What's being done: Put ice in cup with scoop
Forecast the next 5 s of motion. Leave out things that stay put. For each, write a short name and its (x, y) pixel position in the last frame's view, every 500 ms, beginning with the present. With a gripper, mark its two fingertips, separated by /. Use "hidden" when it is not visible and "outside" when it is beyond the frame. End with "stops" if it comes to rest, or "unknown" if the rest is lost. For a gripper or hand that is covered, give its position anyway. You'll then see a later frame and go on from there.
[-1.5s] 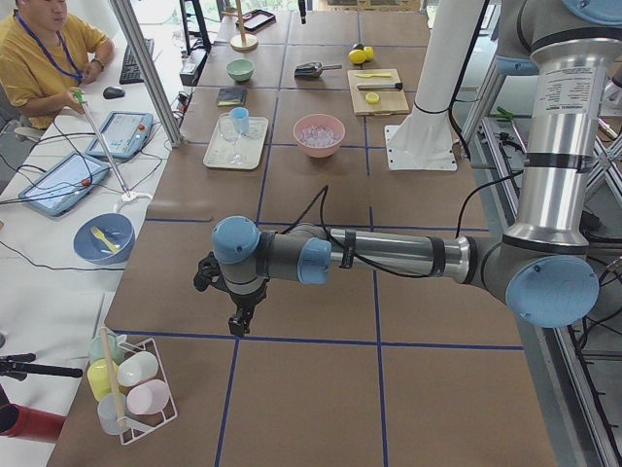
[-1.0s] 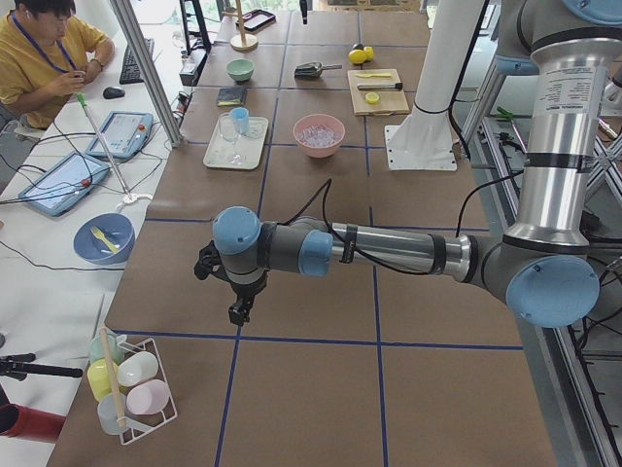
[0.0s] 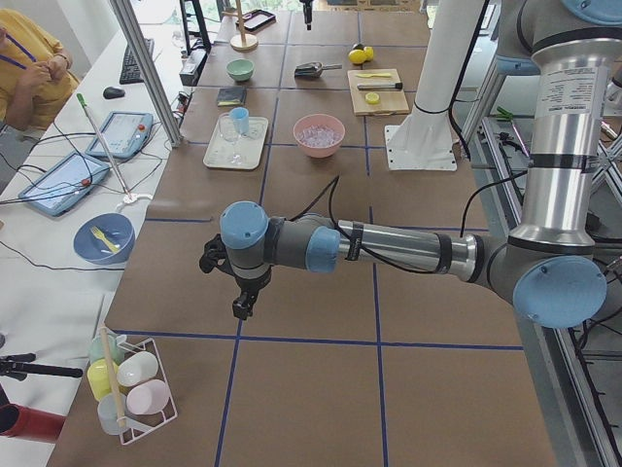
robot's left gripper: (249, 313)/(266, 282) (249, 310)/(266, 280) (249, 310)/(266, 279) (249, 310)/(266, 279) (249, 310)/(266, 279) (249, 310)/(266, 279) (249, 310)/(266, 279) (249, 309)/(266, 278) (249, 308)/(266, 278) (248, 304)/(265, 274) (249, 273)/(271, 249)
robot's right gripper: (312, 31)/(310, 25) (321, 50)/(320, 44) (331, 59)/(329, 53) (336, 63)/(334, 55) (339, 70)/(337, 61) (339, 74)/(337, 65) (337, 77)/(335, 68) (335, 76)/(334, 71) stops

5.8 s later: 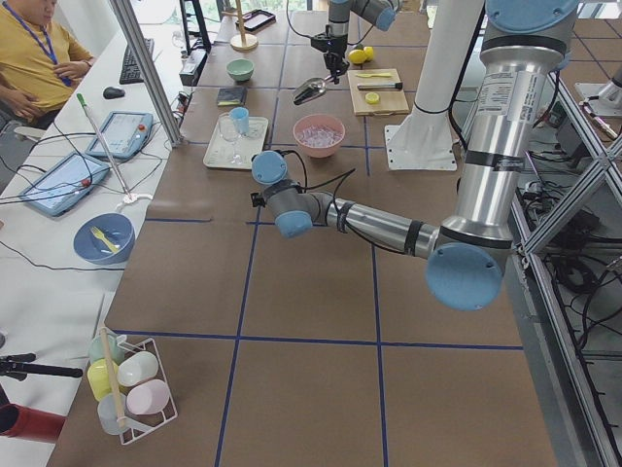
metal scoop: (313, 90) (316, 91) (320, 93) (321, 95) (321, 97) (320, 99) (320, 101) (321, 103) (320, 105) (323, 110) (327, 115)
robot's left gripper: (266, 202)/(293, 196) (282, 170)/(306, 169) (290, 160)/(313, 161) (295, 159)/(318, 160) stops

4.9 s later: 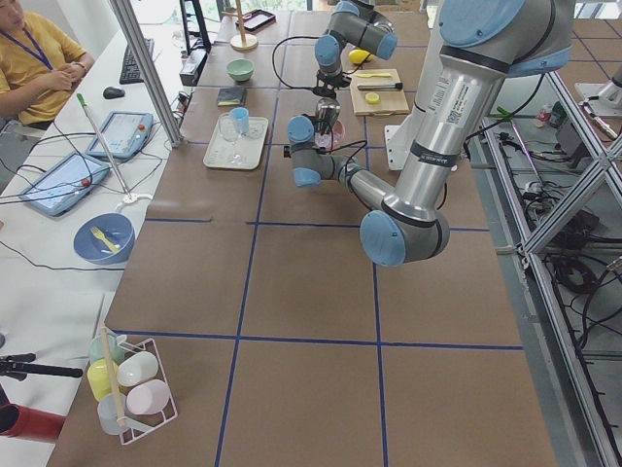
metal scoop: (327, 115) (326, 118) (325, 120) (323, 122) (321, 123) (320, 124) (319, 124) (319, 124) (319, 122) (315, 118) (301, 106)
robot's right gripper: (341, 88)/(336, 87) (338, 97)/(333, 95) (338, 102)/(333, 101) (337, 106)/(332, 105) (336, 108)/(332, 107) (336, 111)/(331, 110) (333, 113)/(328, 112) (332, 113)/(328, 112) (333, 111)/(329, 110) (334, 108)/(330, 107) (327, 94)/(323, 93)

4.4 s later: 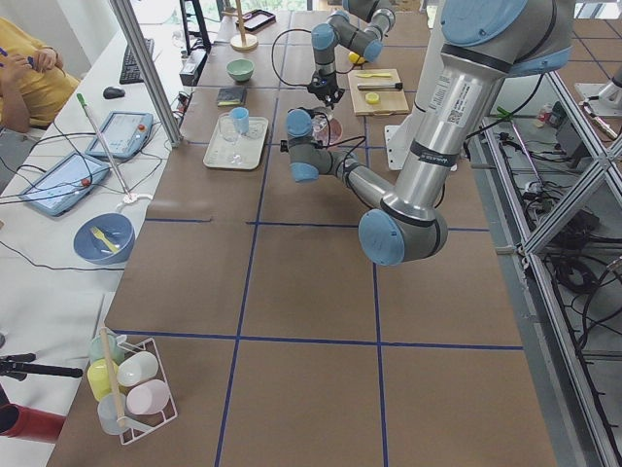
metal scoop: (319, 121) (304, 109) (289, 97) (275, 88) (265, 89) (258, 90) (255, 90) stops
robot's right gripper: (334, 109)/(329, 108) (330, 97)/(326, 96) (317, 87)/(314, 85) (303, 84)/(301, 82) (293, 85)/(291, 83) (288, 85)/(285, 82) (283, 85)/(280, 83) (281, 80)/(278, 78) (279, 75)/(276, 72) (277, 71)/(274, 68) (276, 66)/(273, 63)

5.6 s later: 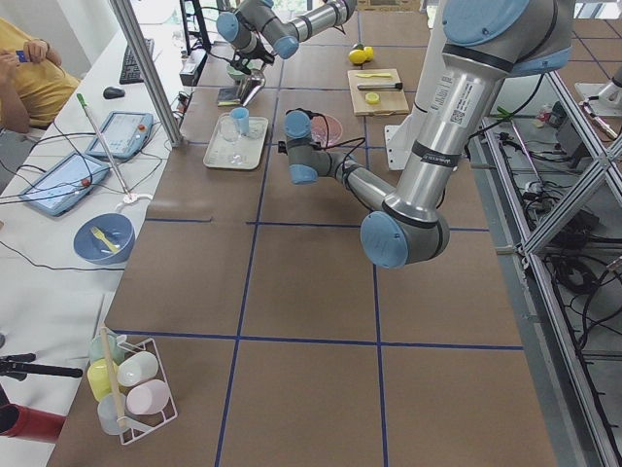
metal scoop: (252, 88) (253, 88) (254, 88) (266, 77) (279, 64) (293, 51) (301, 57) (306, 66) (309, 69) stops
robot's right gripper: (276, 63)/(272, 61) (276, 61)/(272, 60) (278, 65)/(274, 63) (286, 68)/(283, 65) (306, 57)/(305, 54) (322, 54)/(321, 51) (329, 63)/(329, 61) (333, 76)/(333, 74) (336, 77)/(335, 75) stops

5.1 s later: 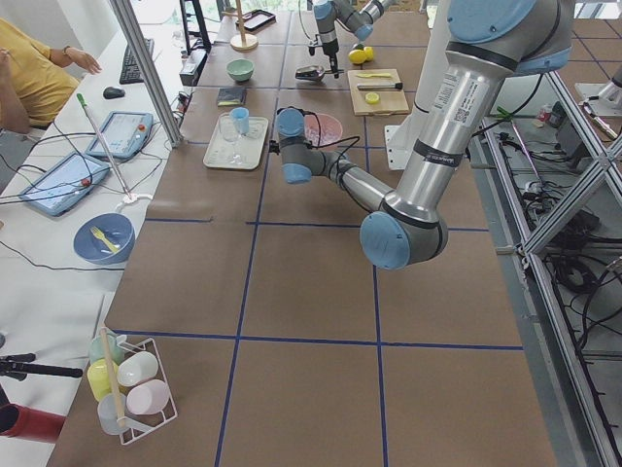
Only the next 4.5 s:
robot's left gripper: (279, 152)/(303, 153) (279, 152)/(303, 153) (279, 152)/(303, 153) (278, 152)/(302, 153) (266, 172)/(291, 171) (235, 218)/(263, 212) (218, 267)/(246, 255) (224, 289)/(251, 274) (233, 315)/(255, 292) (255, 322)/(269, 291)
robot's right gripper: (339, 79)/(339, 77) (339, 80)/(338, 78) (338, 81)/(338, 76) (337, 80)/(337, 71) (327, 66)/(327, 59) (317, 50)/(317, 42) (312, 38)/(311, 29) (308, 35)/(307, 27) stops

